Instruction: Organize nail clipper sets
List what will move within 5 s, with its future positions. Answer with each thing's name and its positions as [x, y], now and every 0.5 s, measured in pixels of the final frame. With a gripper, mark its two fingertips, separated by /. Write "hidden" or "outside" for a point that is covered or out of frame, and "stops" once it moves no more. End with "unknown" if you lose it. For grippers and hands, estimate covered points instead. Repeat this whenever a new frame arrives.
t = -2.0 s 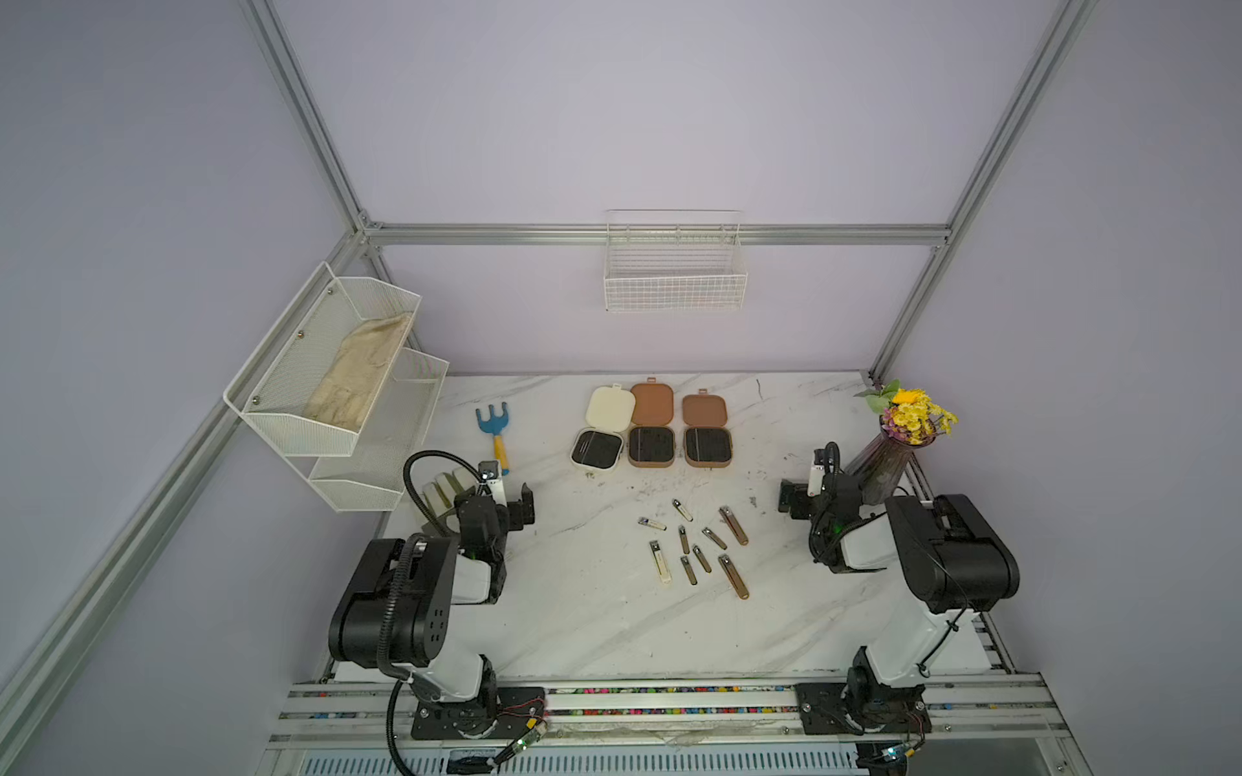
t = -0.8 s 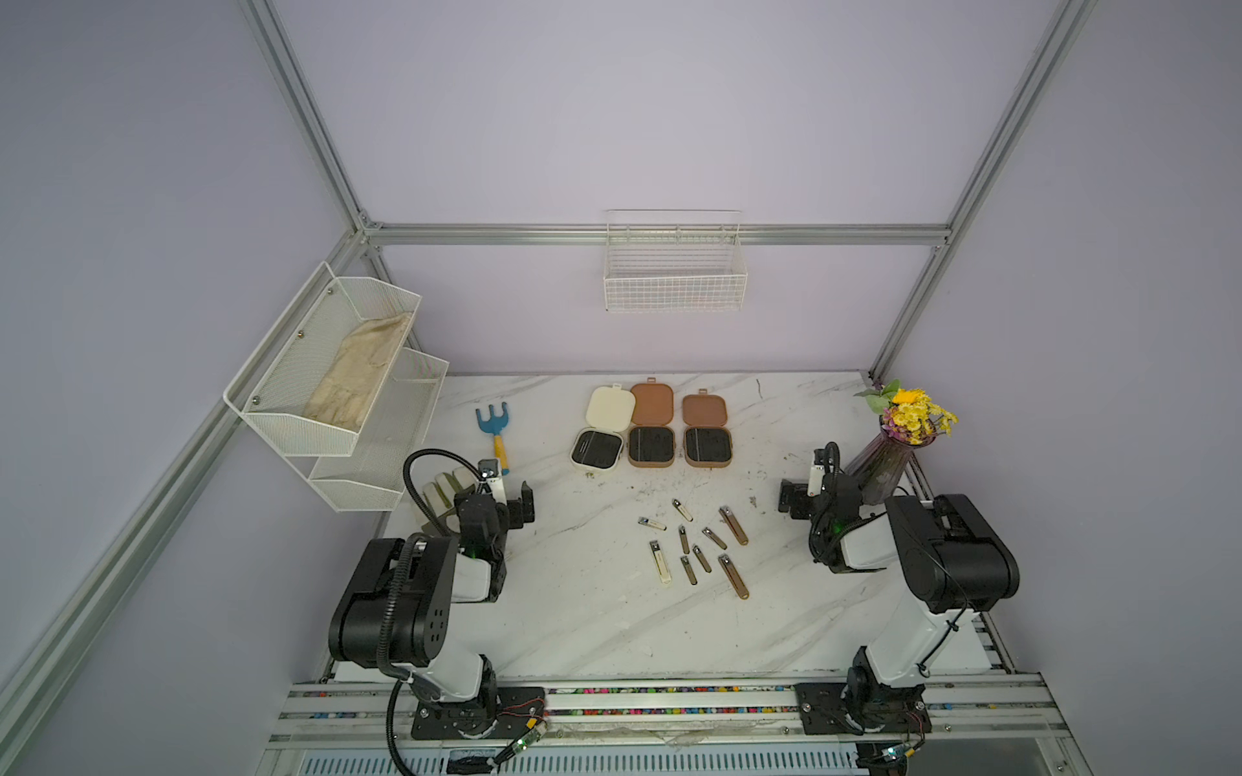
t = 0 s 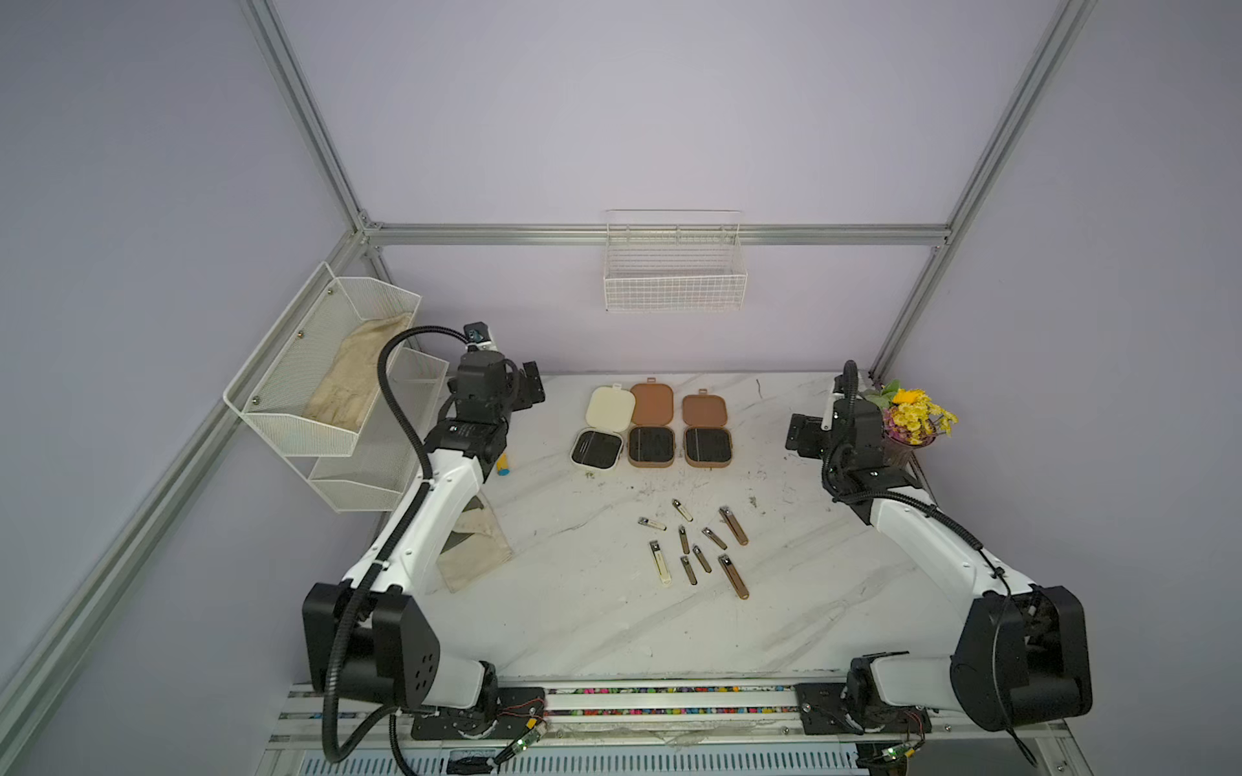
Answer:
cream clipper case: [603, 427] [603, 427] [603, 427] [603, 426] [596, 421] [584, 446] [594, 504] [600, 508] [598, 509] stops
robot's left gripper: [478, 379]/[530, 369] [540, 465]/[574, 463] [549, 439]/[575, 438] [559, 449]/[576, 448] [568, 447]/[571, 447] [561, 476]/[562, 476] [578, 545]/[578, 545] [563, 556]/[592, 552] [543, 548]/[575, 543] [532, 523]/[564, 512] [519, 524]/[552, 512]
robot's right gripper: [794, 419]/[840, 424] [771, 453]/[806, 456] [771, 462]/[799, 464] [774, 462]/[796, 465] [776, 465]/[794, 467] [773, 467]/[790, 468] [755, 481]/[771, 481] [728, 499]/[744, 497] [638, 541]/[650, 536] [629, 539]/[640, 535] [632, 534]/[636, 533]

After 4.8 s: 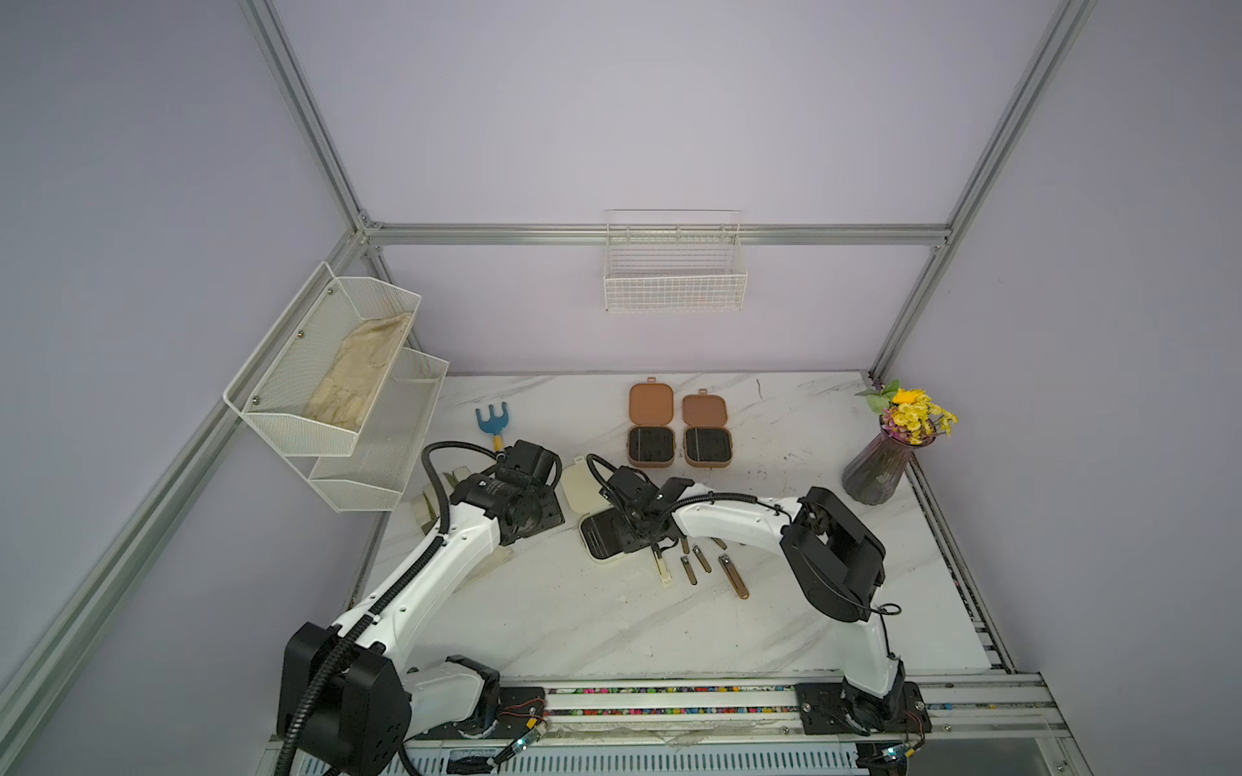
robot's left gripper: [520, 525]/[552, 512] [519, 527]/[554, 514] [510, 535]/[554, 518] [511, 538]/[553, 522] [515, 571]/[538, 558] [514, 565]/[535, 552] [519, 541]/[539, 530] [520, 535]/[545, 522] [516, 527]/[549, 510] [515, 527]/[549, 510] [501, 529]/[539, 510]
robot's right gripper: [630, 536]/[638, 533] [630, 532]/[632, 531] [623, 529]/[624, 528] [619, 518]/[634, 508] [654, 550]/[680, 540] [661, 563]/[685, 554] [654, 570]/[676, 563] [656, 570]/[669, 566] [655, 569]/[662, 566] [607, 541]/[613, 536] [600, 548]/[605, 543]

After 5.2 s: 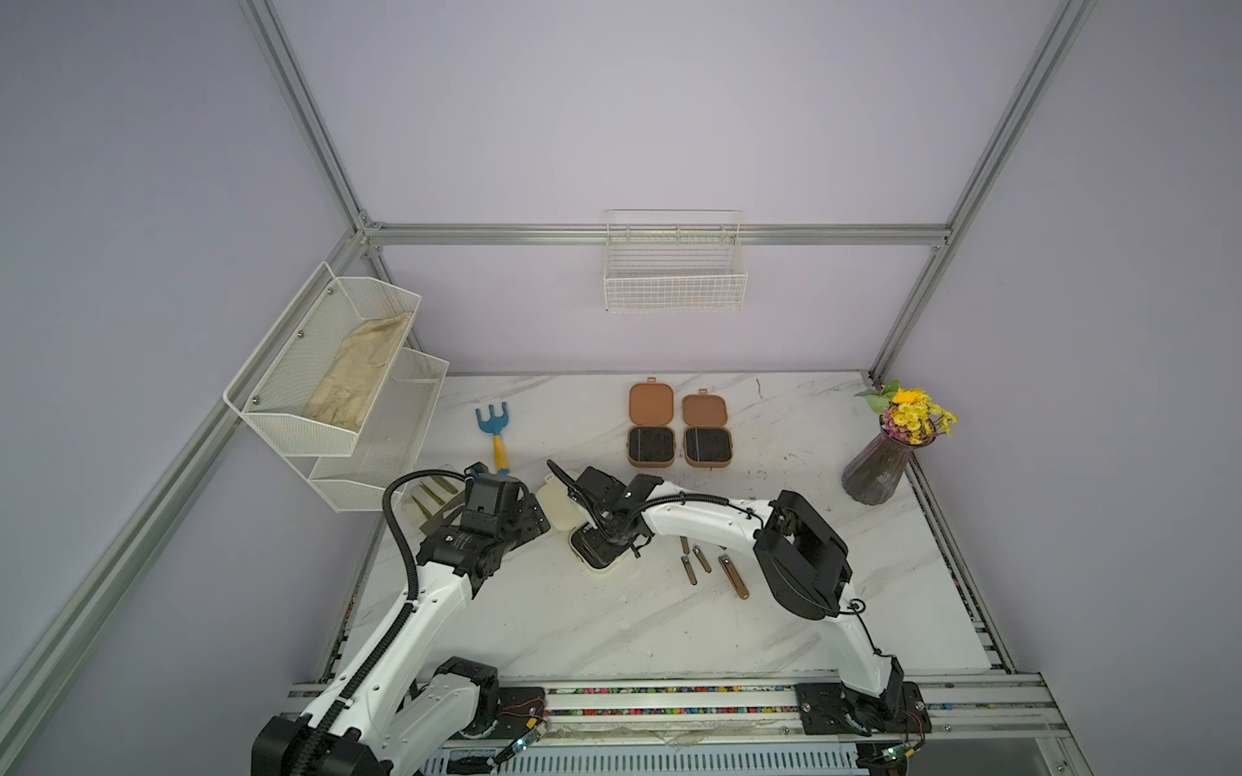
robot's left gripper: [500, 530]/[538, 510] [500, 530]/[538, 510] [505, 532]/[542, 513] [506, 533]/[543, 513] [508, 533]/[544, 513] [508, 533]/[545, 514] [508, 533]/[545, 514] [509, 533]/[545, 514] [510, 539]/[546, 519] [513, 539]/[549, 520] [521, 545]/[556, 526]
robot's right gripper: [600, 549]/[606, 543] [601, 547]/[608, 543] [602, 548]/[609, 544] [602, 548]/[609, 543] [596, 544]/[610, 534] [615, 547]/[618, 545] [614, 554]/[614, 553] [614, 555]/[614, 555] [614, 555]/[614, 554] [599, 525]/[607, 520] [664, 494]/[679, 486]

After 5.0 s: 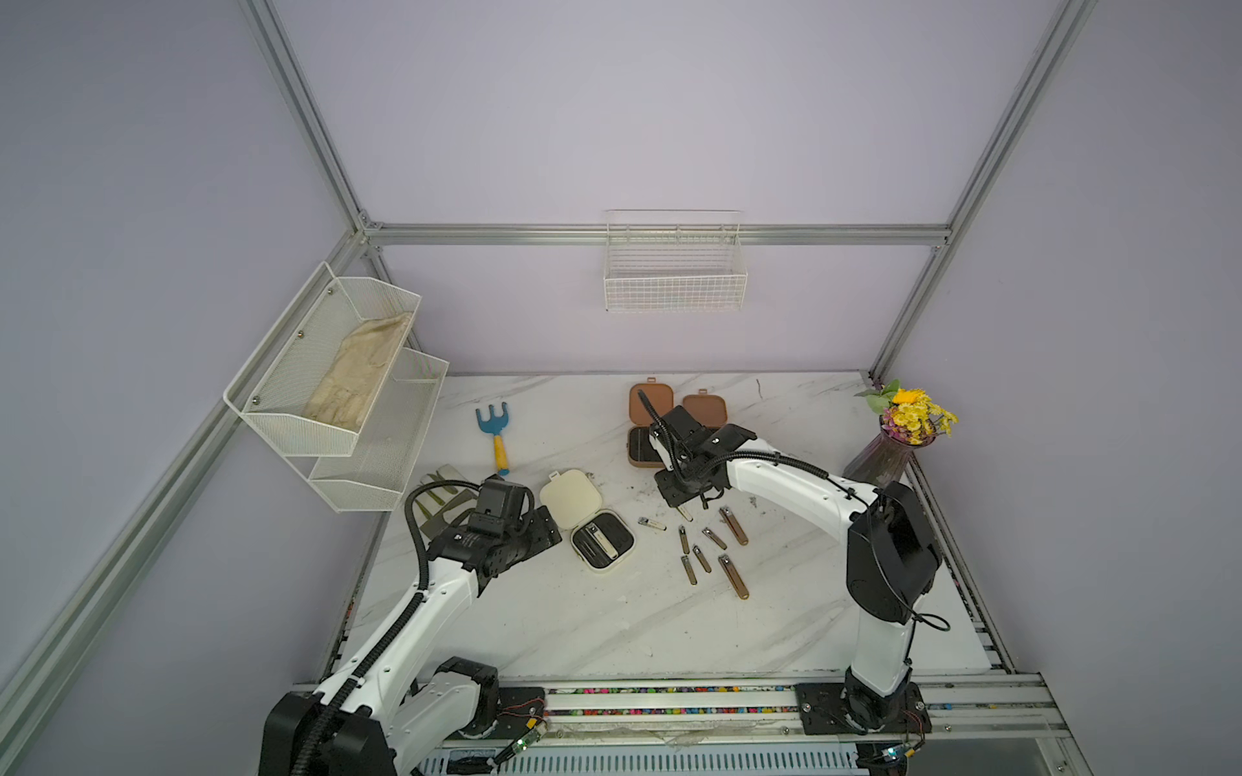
small cream nail clipper: [681, 510] hidden hidden hidden hidden hidden hidden hidden hidden [613, 536] [613, 537]
robot's right gripper: [664, 494]/[679, 486] [677, 515]/[693, 505] [678, 515]/[691, 508] [679, 513]/[683, 510] [678, 511]/[681, 509] [620, 524]/[623, 521] [614, 540]/[617, 538] stops

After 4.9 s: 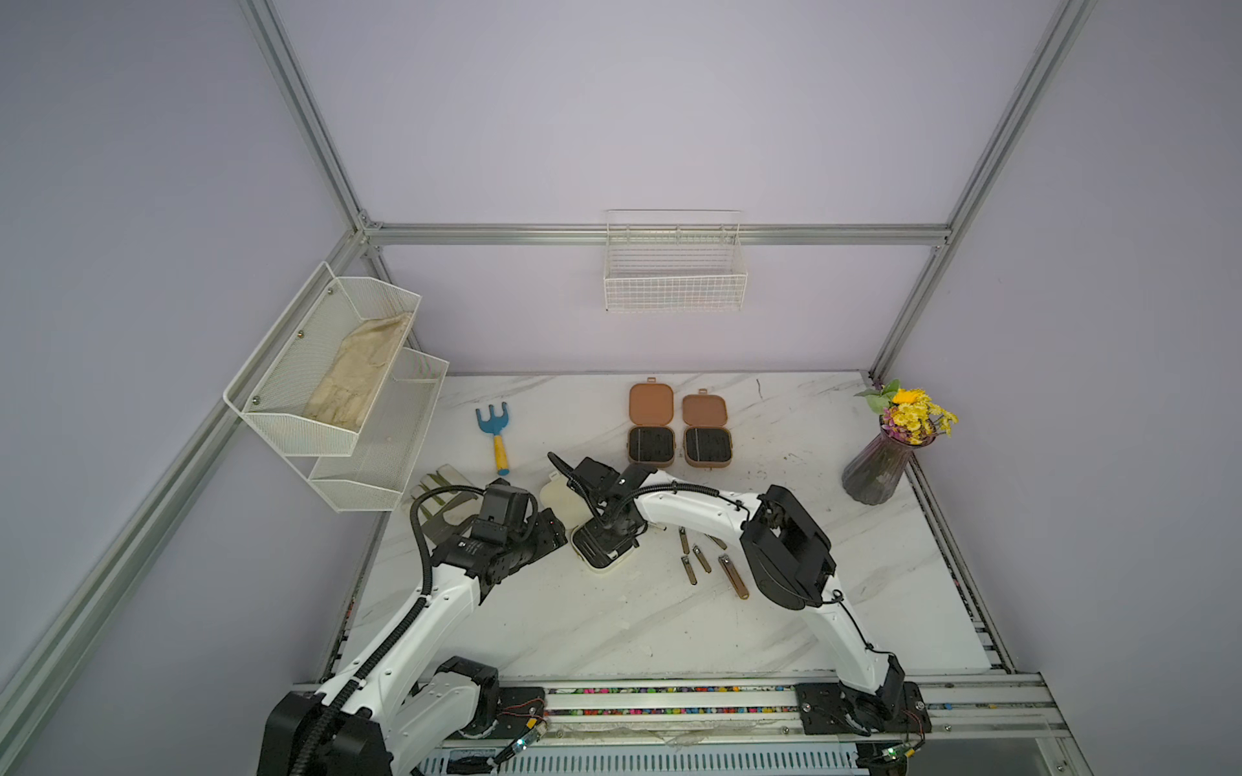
robot's right gripper: [610, 539]/[613, 537] [610, 540]/[613, 537] [606, 540]/[616, 533] [605, 537]/[612, 532] [603, 529]/[607, 527] [601, 527]/[602, 526] [603, 529]/[604, 528] [603, 522]/[609, 518] [651, 519]/[663, 504] [655, 532]/[664, 513] [652, 535]/[660, 517]

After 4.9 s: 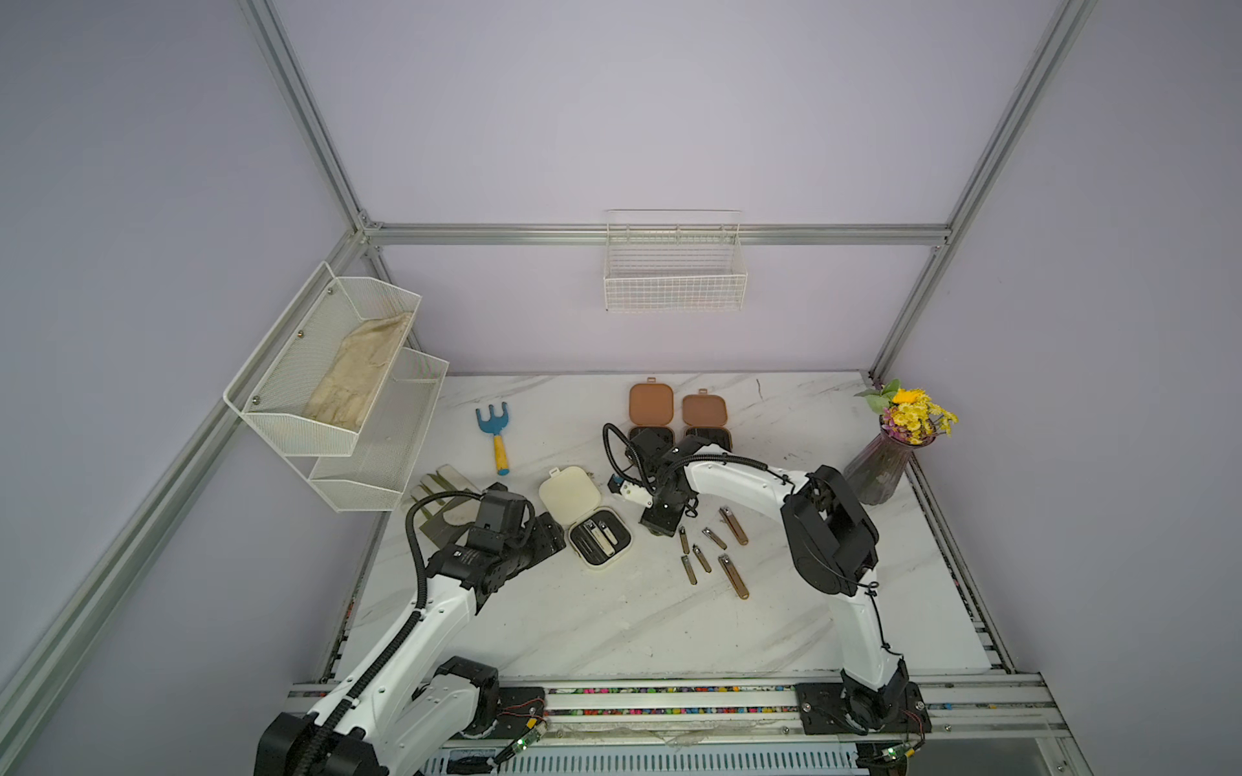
robot's right gripper: [653, 534]/[661, 515] [650, 534]/[656, 520] [649, 532]/[654, 522] [649, 528]/[650, 524] [645, 518]/[647, 514] [613, 521]/[617, 517] [614, 533]/[618, 530] stops

